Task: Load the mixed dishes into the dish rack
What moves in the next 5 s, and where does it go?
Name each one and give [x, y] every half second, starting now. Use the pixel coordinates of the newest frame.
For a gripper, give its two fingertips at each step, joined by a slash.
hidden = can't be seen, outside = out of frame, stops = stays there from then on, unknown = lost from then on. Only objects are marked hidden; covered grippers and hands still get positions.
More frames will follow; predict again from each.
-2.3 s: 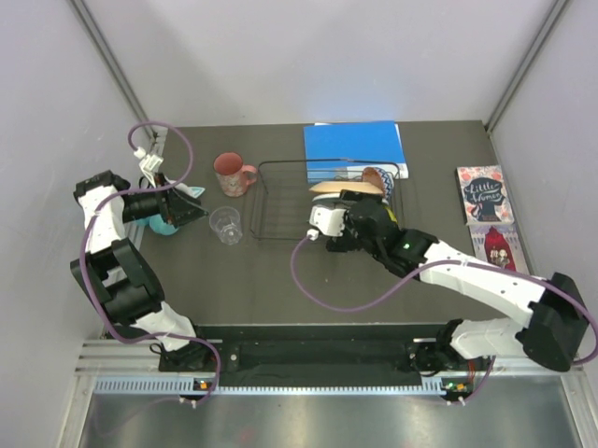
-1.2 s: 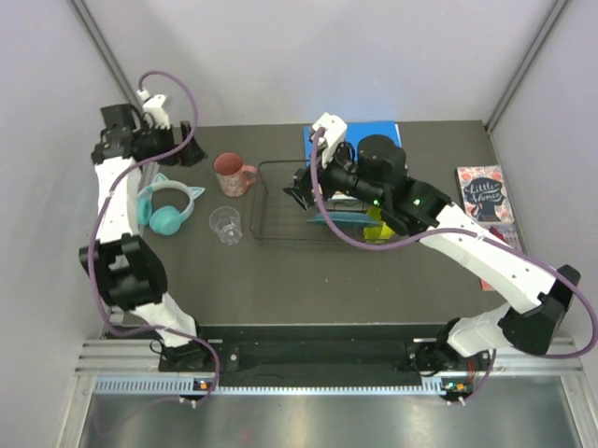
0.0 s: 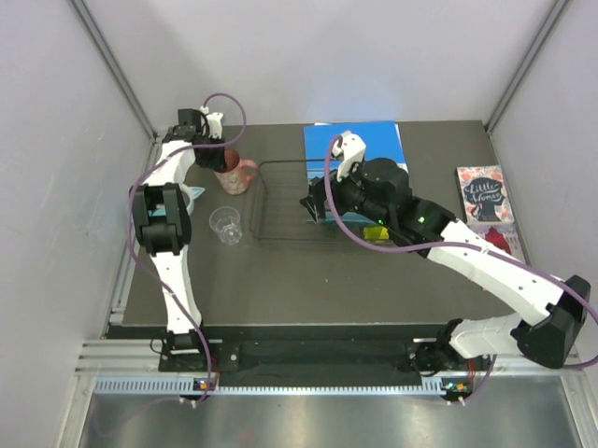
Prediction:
pink patterned mug: [235, 173] [235, 177] [206, 119] [223, 147] [235, 157] [242, 161] [240, 161] [239, 161] [245, 148] [267, 121] [287, 151]
robot's left gripper: [223, 168]/[226, 168] [220, 172]/[224, 173] [183, 106]/[188, 108] [203, 137]/[208, 139] [221, 137]/[226, 142] [228, 138]/[233, 142] [224, 138]/[229, 142] [222, 146]/[231, 153] [205, 153]/[240, 177] [195, 164]/[230, 177] [226, 192]/[255, 200]
robot's right gripper: [302, 198]/[330, 179] [300, 198]/[320, 187] [274, 180]/[283, 181] [275, 179]/[263, 193] [264, 171]/[253, 182] [245, 177]/[239, 186] [244, 184]/[242, 188] [246, 190]/[244, 194] [247, 184]/[245, 187] [273, 146]/[278, 146] [293, 170]/[298, 168]

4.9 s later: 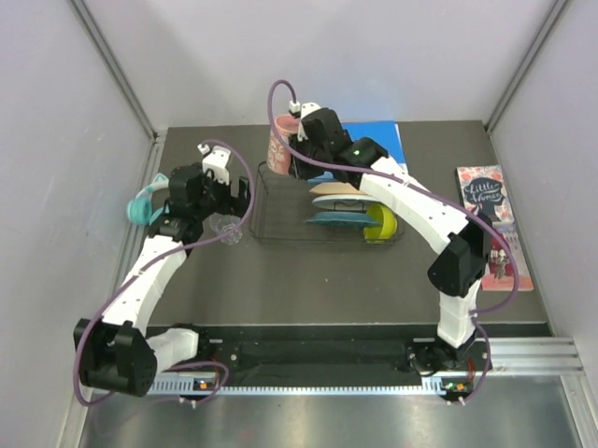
pink patterned mug: [284, 146] [297, 174] [299, 163] [293, 159] [292, 184] [291, 185] [286, 175] [282, 165] [279, 166] [271, 177] [265, 185]
wire dish rack: [327, 203] [327, 203] [326, 207] [323, 226] [324, 229] [325, 230] [326, 230] stops
tan plate: [347, 189] [347, 189] [347, 193] [348, 216] [348, 219] [348, 219] [349, 220] [349, 220] stops
white plate: [349, 201] [349, 201] [349, 206] [347, 229] [348, 232] [348, 232] [349, 233] [349, 233] [352, 236] stops
teal plate: [343, 218] [343, 218] [341, 224] [333, 247] [333, 250] [333, 250] [334, 251] [334, 251] [339, 255] stops
lime green bowl: [380, 222] [380, 222] [379, 229] [373, 259] [373, 261] [373, 261] [374, 262] [375, 263] [380, 264] stops
robot's left gripper: [223, 187]/[253, 196] [236, 179]/[263, 186] [260, 192]/[264, 193] [262, 201]/[271, 203] [251, 209]/[276, 215] [243, 235]/[268, 242] [244, 236]/[268, 242] [245, 238]/[269, 243] [247, 249]/[271, 251] [247, 247]/[271, 248] [248, 228]/[272, 231]
robot's right gripper: [292, 170]/[296, 168] [304, 176]/[308, 175] [304, 162]/[309, 161] [299, 156]/[304, 155] [286, 171]/[290, 170] [287, 169]/[291, 168] [281, 161]/[285, 159] [277, 137]/[281, 136] [274, 149]/[279, 148] [262, 169]/[266, 167] [261, 173]/[265, 171]

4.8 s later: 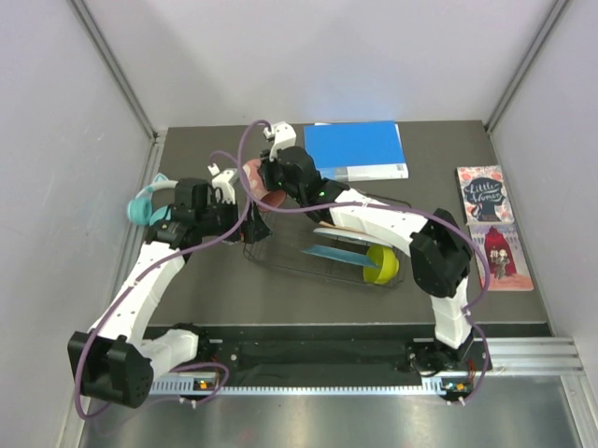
pink patterned mug: [264, 185] [266, 185] [269, 184] [272, 188] [274, 204] [275, 204] [276, 204] [274, 207] [272, 209] [277, 203] [281, 202]
teal plate: [340, 256] [340, 256] [338, 255] [334, 252] [328, 246] [329, 247] stops
lime green bowl: [381, 265] [381, 265] [379, 264] [375, 262] [369, 257] [370, 257] stops
robot's left gripper: [248, 228]/[272, 232] [246, 227]/[270, 230] [242, 218]/[266, 221] stops
robot's right gripper: [260, 172]/[264, 170] [262, 174]/[267, 172] [269, 180]/[273, 179] [283, 211]/[287, 209] [275, 222]/[288, 214] [275, 229]/[293, 216] [286, 219]/[293, 215] [289, 218]/[292, 216] [292, 219]/[294, 216] [295, 215]/[298, 212] [302, 208]/[305, 206]

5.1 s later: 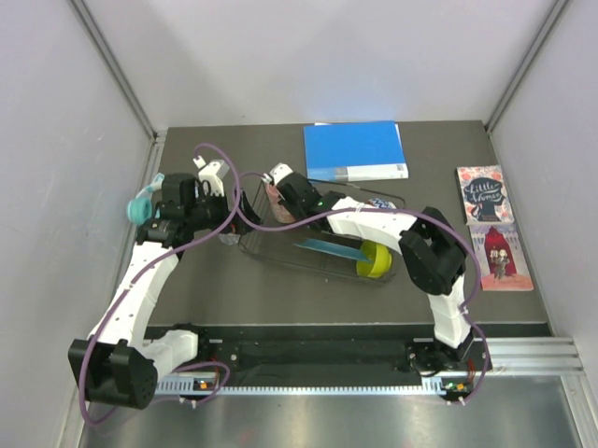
clear drinking glass: [226, 225] [226, 225] [226, 225] [226, 225] [230, 226] [235, 225] [215, 205] [231, 169] [246, 141] [262, 152] [269, 159]
robot's left gripper: [237, 218]/[262, 220] [237, 218]/[262, 220] [222, 212]/[250, 213] [198, 212]/[220, 213] [215, 218]/[228, 218] [230, 217]/[230, 217] [206, 203]/[206, 203] [214, 170]/[214, 170] [237, 137]/[237, 137] [256, 149]/[256, 149] [261, 157]/[261, 157]
robot's right gripper: [302, 209]/[305, 206] [291, 215]/[306, 202] [283, 203]/[308, 183] [335, 149]/[372, 143] [370, 211]/[405, 215] [384, 213]/[416, 221] [381, 196]/[411, 205] [383, 196]/[414, 205] [302, 180]/[316, 177] [282, 174]/[281, 170] [274, 175]/[274, 174]

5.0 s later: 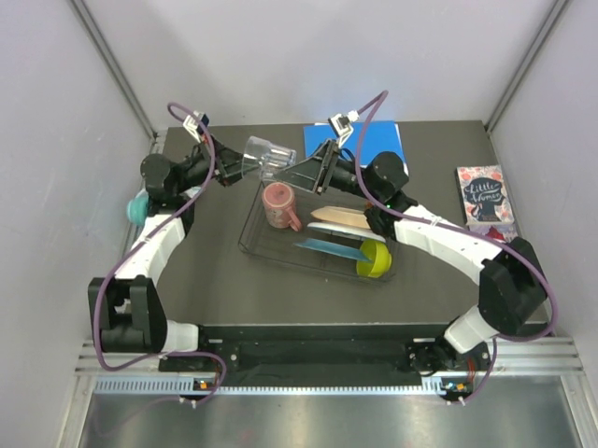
clear drinking glass: [269, 159] [275, 167] [282, 175] [297, 168] [283, 208] [278, 223] [276, 229] [276, 234] [278, 238] stops
robot's left gripper: [263, 160]/[263, 160] [270, 169]/[270, 169] [254, 176]/[255, 165] [233, 218]/[246, 213] [195, 221]/[206, 217] [188, 224]/[198, 221] [191, 226]/[201, 222] [189, 221]/[200, 217] [188, 219]/[199, 215] [188, 218]/[199, 214] [202, 215]/[221, 215]
robot's right gripper: [272, 175]/[273, 174] [270, 173]/[271, 173] [272, 179]/[276, 179] [292, 172]/[307, 169] [269, 222]/[290, 211] [271, 231]/[291, 219] [267, 239]/[286, 227] [267, 246]/[286, 235] [262, 249]/[288, 232] [261, 237]/[288, 219] [350, 167]/[388, 162]

